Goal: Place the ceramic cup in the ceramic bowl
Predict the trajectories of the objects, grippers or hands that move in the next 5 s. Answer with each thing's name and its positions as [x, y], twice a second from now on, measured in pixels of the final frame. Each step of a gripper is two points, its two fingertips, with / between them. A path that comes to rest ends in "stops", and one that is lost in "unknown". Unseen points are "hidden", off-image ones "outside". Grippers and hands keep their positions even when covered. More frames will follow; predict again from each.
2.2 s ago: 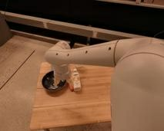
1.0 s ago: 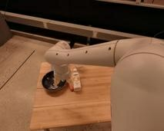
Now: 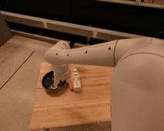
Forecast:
robot's right gripper: [57, 86]/[73, 84] [54, 72]/[70, 71] [53, 67]/[68, 65] [56, 61]/[71, 59] [61, 57]/[75, 55] [61, 57]/[75, 55] [61, 60]/[74, 58] [66, 57]/[78, 56] [70, 56]/[82, 55] [75, 57]/[87, 56] [79, 59]/[91, 58]

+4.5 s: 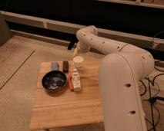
white ceramic cup: [78, 62] [78, 62] [79, 62] [79, 62] [78, 60] [71, 55] [64, 51] [60, 54] [52, 59] [51, 66] [50, 70]
robot's right gripper: [75, 57]/[87, 56] [79, 59]/[91, 58] [78, 64]/[90, 63] [79, 64]/[87, 64] [82, 61]/[82, 61] [75, 54]/[76, 54] [67, 52]/[68, 52] [64, 53]/[65, 53] [55, 59]/[55, 59] [54, 66]/[55, 65] [54, 68]/[55, 67]

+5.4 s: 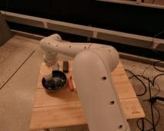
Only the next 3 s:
white ceramic cup: [47, 73] [46, 76] [50, 77] stops
robot's right gripper: [50, 71]/[50, 70] [49, 75]/[50, 74] [53, 76]/[54, 75] [51, 77]/[57, 74] [48, 78]/[60, 71] [47, 77]/[59, 70] [45, 73]/[57, 65]

